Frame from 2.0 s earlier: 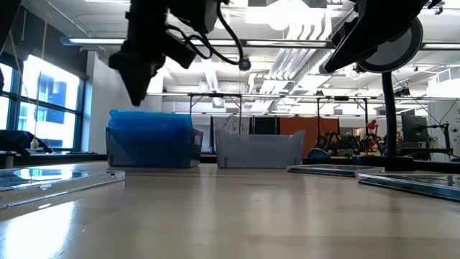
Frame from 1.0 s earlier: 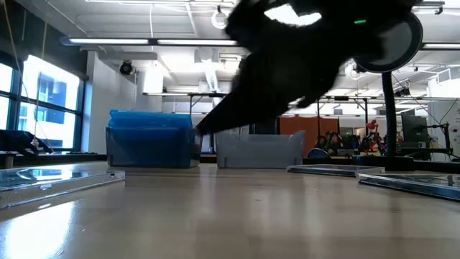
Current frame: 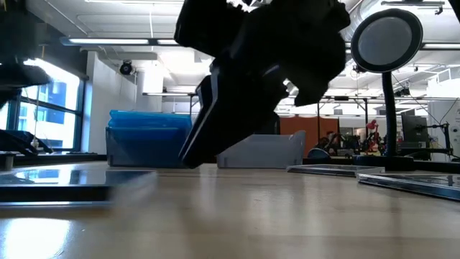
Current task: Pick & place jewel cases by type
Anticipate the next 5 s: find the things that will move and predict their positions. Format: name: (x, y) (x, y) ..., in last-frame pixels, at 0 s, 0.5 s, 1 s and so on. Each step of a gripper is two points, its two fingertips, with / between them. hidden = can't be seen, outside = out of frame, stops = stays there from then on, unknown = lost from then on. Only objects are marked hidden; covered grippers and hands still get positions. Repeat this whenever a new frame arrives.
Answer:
clear jewel case with black tray: (66, 185) (184, 183) (201, 184) (215, 184) (220, 184) (233, 181) (238, 169) (241, 155) (244, 146) (253, 137) (259, 130)
left gripper: outside (57, 187)/(88, 172) (90, 175)/(120, 157) (121, 170)/(150, 148) (148, 187)/(176, 161) (160, 179)/(189, 155) (165, 156)/(193, 131) (174, 135)/(200, 108) (186, 115)/(209, 90) (203, 95)/(223, 71) (213, 81)/(230, 62)
right gripper: (190, 168)/(180, 158) (242, 176)/(234, 167) (269, 169)/(254, 161) (292, 168)/(272, 160) (300, 182)/(277, 176) (300, 181)/(276, 176) (301, 181)/(276, 176) (302, 181)/(277, 176) (303, 181)/(278, 176) (305, 181)/(280, 176) (309, 181)/(284, 176)

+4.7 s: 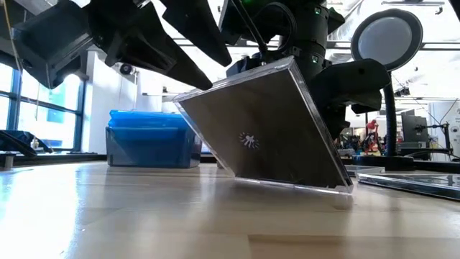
clear jewel case with black tray: (257, 134) (261, 127) (256, 120) (241, 116) (223, 117) (218, 106) (229, 91) (254, 90) (252, 117) (254, 132) (256, 141)
left gripper: (210, 88)/(229, 64) (216, 77)/(230, 61) (221, 84)/(231, 70) (215, 100)/(224, 86) (198, 109)/(208, 96) (205, 97)/(212, 88) (219, 89)/(224, 83) (242, 99)/(244, 95) (245, 129)/(247, 125) (243, 142)/(245, 138) (218, 127)/(224, 122)
right gripper: (306, 181)/(281, 176) (310, 181)/(285, 176) (300, 174)/(277, 166) (285, 170)/(265, 161) (285, 166)/(266, 157) (291, 111)/(277, 108) (305, 70)/(290, 70) outside outside outside outside

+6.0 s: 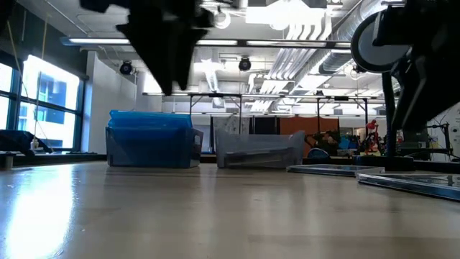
clear jewel case with black tray: (336, 170) (336, 170) (335, 170) (334, 172) (335, 179) (335, 179) (307, 178) (301, 179) (301, 179) (290, 178) (280, 177)
clear jewel case with black tray: (434, 185) (434, 185) (434, 185) (437, 185) (449, 187) stops
left gripper: (167, 95)/(183, 89) (135, 99)/(142, 94) (117, 155)/(122, 152) (123, 159)/(129, 154) (125, 160)/(131, 155) (196, 166)/(201, 163) (218, 169)/(224, 166) (221, 171)/(226, 168) (221, 177)/(228, 171) (228, 168)/(234, 161) (234, 161)/(240, 154)
right gripper: (406, 132)/(395, 129) (352, 129)/(349, 125) (328, 156)/(324, 153) (333, 160)/(326, 159) (345, 119)/(322, 126) (374, 163)/(361, 155) (345, 170)/(336, 168) (316, 143)/(310, 139) (369, 170)/(354, 166) (340, 157)/(329, 154) (328, 152)/(318, 149)

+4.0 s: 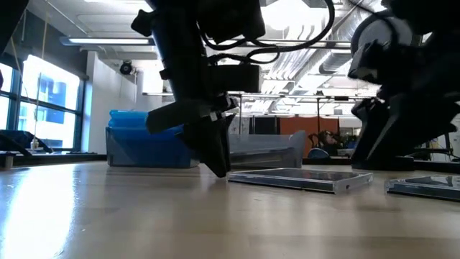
clear jewel case with black tray: (301, 179) (290, 178) (280, 177) (280, 177) (276, 177) (273, 177) (272, 177) (271, 177) (268, 177) (260, 176) (267, 161)
left gripper: (221, 177)/(228, 171) (228, 168)/(234, 161) (234, 161)/(240, 154) (237, 163)/(241, 158) (234, 167)/(243, 156) (231, 171)/(245, 155) (226, 172)/(242, 157) (220, 173)/(237, 161) (219, 173)/(236, 162) (224, 171)/(241, 160) (227, 142)/(244, 127)
right gripper: (369, 170)/(354, 166) (340, 157)/(329, 154) (328, 152)/(318, 149) (369, 177)/(355, 170) (360, 179)/(350, 173) (350, 182)/(344, 176) (344, 182)/(337, 177) (338, 183)/(330, 177) (331, 183)/(324, 177) (323, 183)/(317, 177) (326, 184)/(318, 177)

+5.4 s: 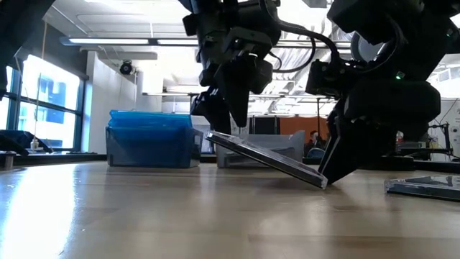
clear jewel case with black tray: (266, 159) (276, 129) (249, 143) (223, 158) (200, 172) (198, 179) (199, 179) (200, 179) (211, 181) stops
left gripper: (227, 141)/(243, 127) (256, 94)/(282, 85) (225, 120)/(244, 113) (195, 146)/(205, 141) (167, 169)/(172, 165) (148, 148)/(154, 144) (129, 155)/(137, 151) (137, 177)/(146, 173) (149, 168)/(161, 160) (67, 131)/(86, 123) outside
right gripper: (326, 184)/(318, 177) (316, 183)/(311, 178) (302, 177)/(297, 171) (289, 170)/(284, 165) (279, 165)/(273, 161) (286, 169)/(279, 165) (295, 180)/(286, 173) (283, 184)/(275, 178) (285, 187)/(275, 178) (285, 182)/(275, 173) (292, 181)/(280, 171)

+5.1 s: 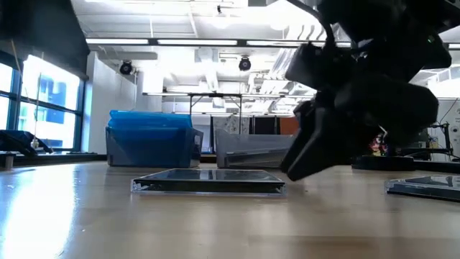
clear jewel case with black tray: (211, 181) (211, 181) (211, 181) (203, 171) (192, 159) (183, 148) (179, 140) (180, 150) (181, 156) (183, 162) (183, 174)
left gripper: outside (111, 153)/(123, 135) (142, 172)/(164, 150) (152, 176)/(175, 151) (157, 175)/(179, 148) (161, 174)/(183, 146) (162, 173)/(183, 146) (154, 165)/(171, 148) (152, 154)/(166, 145) (163, 146)/(177, 139) (150, 136)/(169, 132)
right gripper: (293, 181)/(282, 171) (298, 185)/(286, 176) (289, 185)/(279, 174) (277, 168)/(266, 156) (263, 147)/(250, 132) (250, 127)/(236, 111) (238, 109)/(227, 95) (246, 124)/(232, 109) (246, 128)/(234, 115) (251, 144)/(241, 131) (261, 161)/(248, 143)

